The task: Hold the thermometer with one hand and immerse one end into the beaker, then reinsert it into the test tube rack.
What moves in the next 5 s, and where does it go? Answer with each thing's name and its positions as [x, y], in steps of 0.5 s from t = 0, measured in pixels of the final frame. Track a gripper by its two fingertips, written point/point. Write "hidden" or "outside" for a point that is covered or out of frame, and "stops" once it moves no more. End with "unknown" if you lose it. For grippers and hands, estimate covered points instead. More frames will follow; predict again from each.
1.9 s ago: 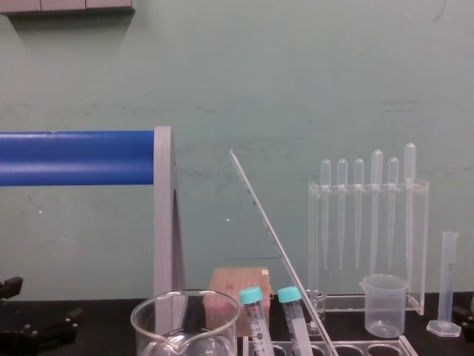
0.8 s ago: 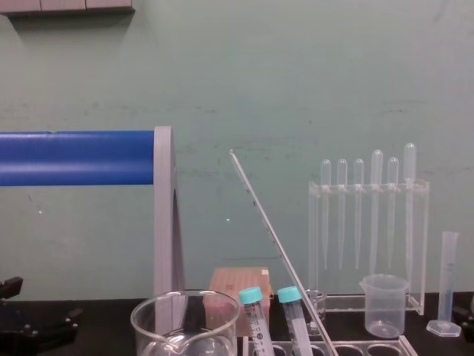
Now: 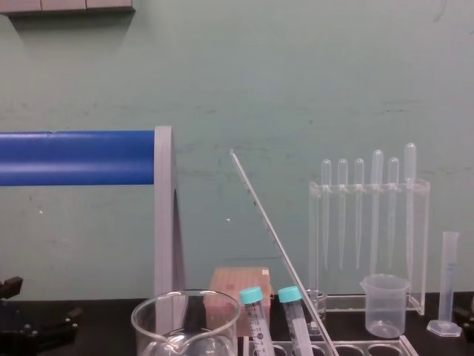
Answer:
glass thermometer: [290, 265] [290, 265] [290, 265] [290, 265] [290, 265] [290, 265] [290, 265] [291, 264] [290, 255] [302, 220] [327, 156]
right black gripper: [465, 332]/[455, 314] [380, 285]/[398, 267] [305, 247]/[346, 227] [270, 237]/[311, 218] [234, 228]/[276, 209] [238, 226]/[272, 210] [249, 221]/[266, 213] [258, 218]/[265, 215] [257, 203]/[265, 200] [272, 151]/[280, 149] [315, 57]/[324, 57]

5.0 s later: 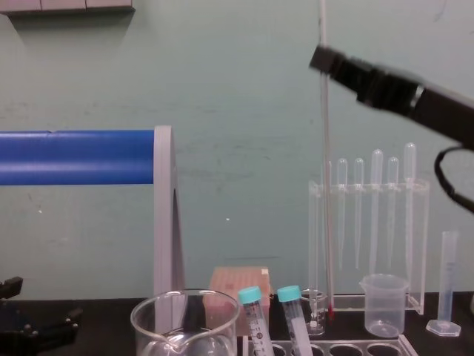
glass thermometer: [327, 156] [241, 104] [181, 162] [180, 200] [179, 221] [179, 225] [178, 227] [178, 229] stops
right black gripper: [315, 57]/[324, 57] [238, 0]/[247, 0] [163, 56]/[171, 56] [159, 129]/[168, 128] [159, 159]/[167, 156] [159, 165]/[167, 162] [158, 168]/[167, 165] [158, 170]/[167, 167] [158, 171]/[167, 168] stops

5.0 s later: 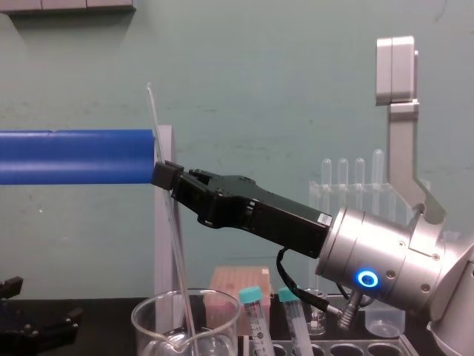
glass thermometer: [176, 231] [176, 230] [176, 230] [175, 231] [175, 232] [175, 232] [174, 231] [174, 231] [176, 225] [216, 130] [261, 114]
right black gripper: [156, 174]/[164, 170] [156, 173]/[165, 170] [156, 173]/[165, 169] [155, 174]/[164, 170] [155, 175]/[164, 171] [155, 175]/[164, 171] [154, 174]/[163, 170] [154, 174]/[163, 171] [157, 167]/[166, 163] [209, 48]/[218, 47] [255, 25]/[264, 25]

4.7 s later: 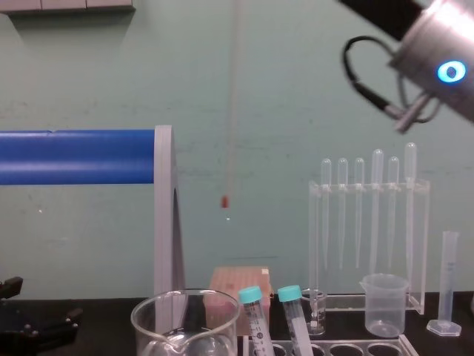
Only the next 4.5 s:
glass thermometer: [232, 93] [280, 128] [328, 163] [340, 192] [328, 217] [316, 240] [305, 250] [294, 261] stops
right black gripper: [230, 0]/[238, 0] [272, 42]/[281, 41] [315, 84]/[324, 82] [323, 122]/[332, 120] [309, 158]/[317, 155] [296, 187]/[306, 184] [290, 192]/[304, 186] [283, 198]/[302, 188] [339, 243]/[357, 233] [411, 298]/[426, 289]

